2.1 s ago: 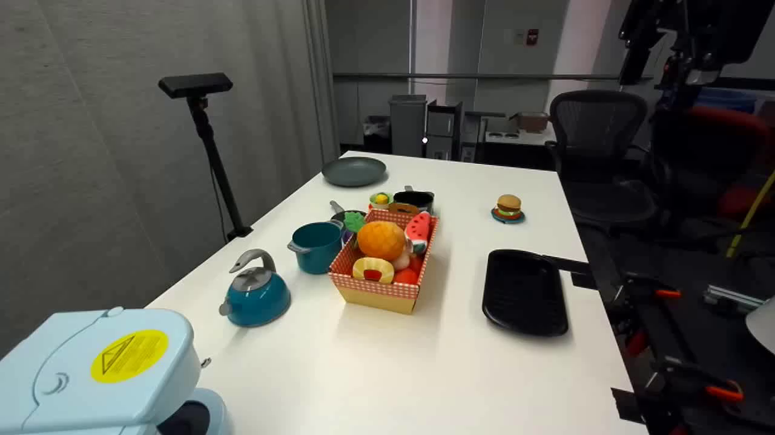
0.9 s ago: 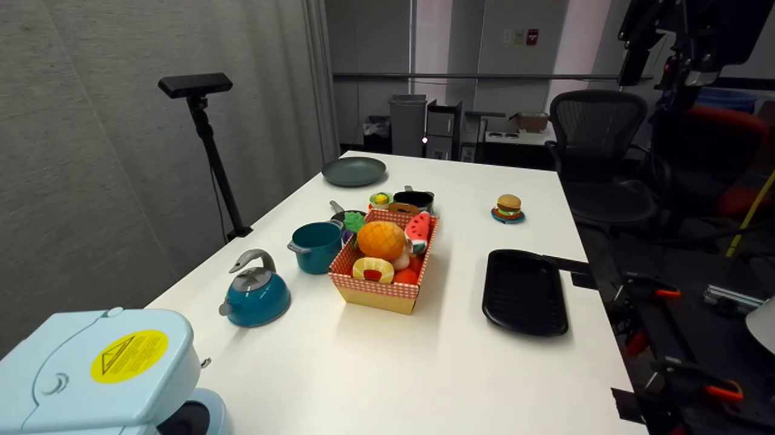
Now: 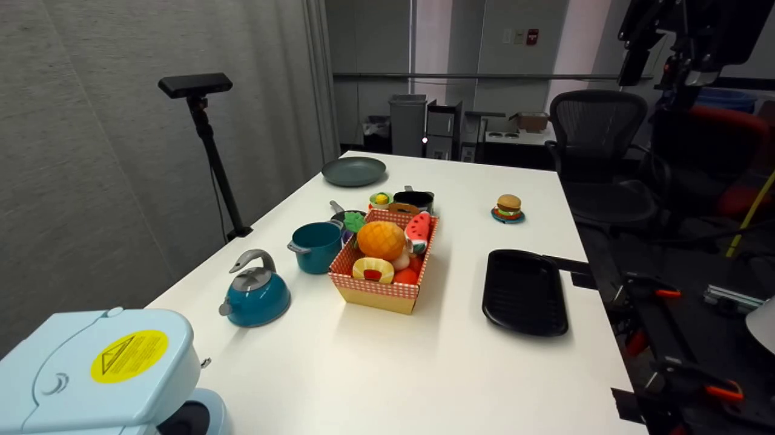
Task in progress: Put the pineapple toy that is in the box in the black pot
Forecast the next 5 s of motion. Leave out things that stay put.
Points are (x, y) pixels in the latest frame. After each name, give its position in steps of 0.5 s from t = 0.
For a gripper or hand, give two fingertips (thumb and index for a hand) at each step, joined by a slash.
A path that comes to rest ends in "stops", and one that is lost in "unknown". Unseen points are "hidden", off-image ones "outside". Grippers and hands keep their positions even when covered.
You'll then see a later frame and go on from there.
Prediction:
human hand: outside outside outside outside outside outside outside outside outside (768, 126)/(750, 134) (758, 115)/(736, 121)
gripper: (628, 85)/(675, 108) (628, 85)/(675, 108) (628, 86)/(674, 110) (624, 92)/(669, 117) (605, 90)/(644, 110) (590, 72)/(625, 87) (574, 56)/(598, 65) (553, 56)/(570, 66) (544, 59)/(562, 70) stops

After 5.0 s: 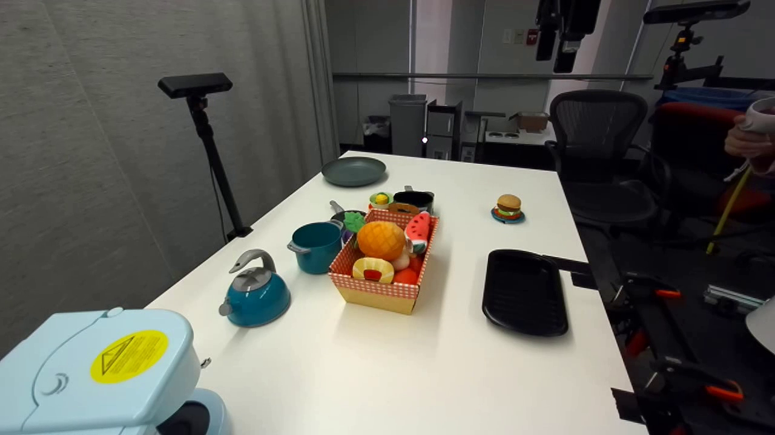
human hand: (758, 115)/(736, 121) (739, 120)/(712, 129) (714, 139)/(688, 147) (689, 158)/(664, 167) (714, 156)/(693, 163) (770, 139)/(754, 143) (752, 154)/(728, 161) (721, 166)/(695, 170) (712, 175)/(684, 178) (706, 183)/(680, 188) (714, 186)/(687, 191)
gripper: (543, 60)/(561, 72) (524, 73)/(536, 87) (505, 92)/(513, 108) (488, 117)/(491, 136) (478, 143)/(480, 164) (477, 150)/(477, 171) (477, 155)/(478, 176) (459, 170)/(456, 193) (437, 176)/(431, 199) (423, 186)/(416, 210) (419, 188)/(411, 213)

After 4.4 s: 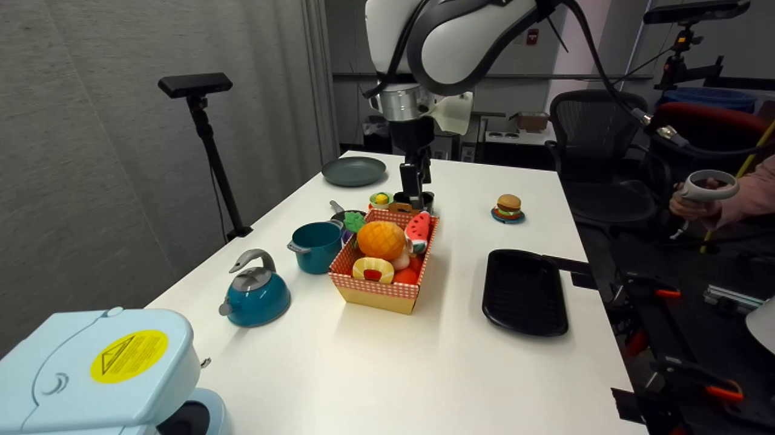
orange pineapple toy: (377, 237) (377, 237) (377, 237) (377, 237) (377, 237) (378, 238) (380, 233) (383, 218) (389, 205) (398, 195) (408, 184)
human hand: (705, 182)/(678, 187) (713, 185)/(685, 190) (720, 188)/(693, 193) (724, 192)/(697, 197) (720, 201)/(694, 206) (726, 202)/(700, 208) (732, 189)/(705, 195) (737, 167)/(709, 173) (737, 152)/(710, 158) (731, 147)/(706, 153) (725, 141)/(701, 147)
gripper: (426, 183)/(418, 207) (419, 189)/(412, 213) (419, 191)/(412, 216) (404, 202)/(396, 227) (393, 210)/(385, 236) (396, 224)/(390, 248) (395, 235)/(392, 245) (393, 221)/(392, 225) (401, 201)/(399, 205) (406, 196)/(403, 199) (420, 182)/(417, 184)

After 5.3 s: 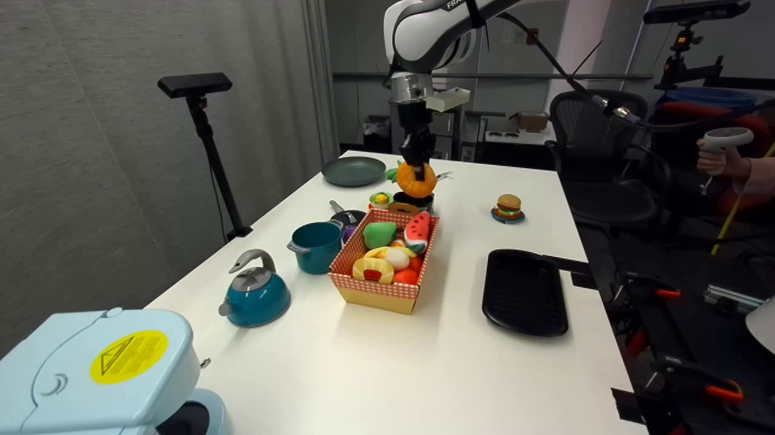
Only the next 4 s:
orange pineapple toy: (413, 179) (414, 175) (416, 172) (419, 173) (427, 184) (436, 196) (449, 215) (459, 231) (459, 231)
human hand: (722, 138)/(699, 144) (706, 138)/(685, 143) (691, 138)/(671, 143) (682, 139)/(662, 144) (685, 144)/(664, 147) (689, 148)/(665, 150) (704, 154)/(676, 157) (717, 158)/(685, 163) outside
gripper: (425, 178)/(421, 180) (428, 173)/(425, 175) (428, 168)/(425, 170) (427, 169)/(423, 170) (431, 167)/(417, 171) (427, 170)/(405, 177) stops

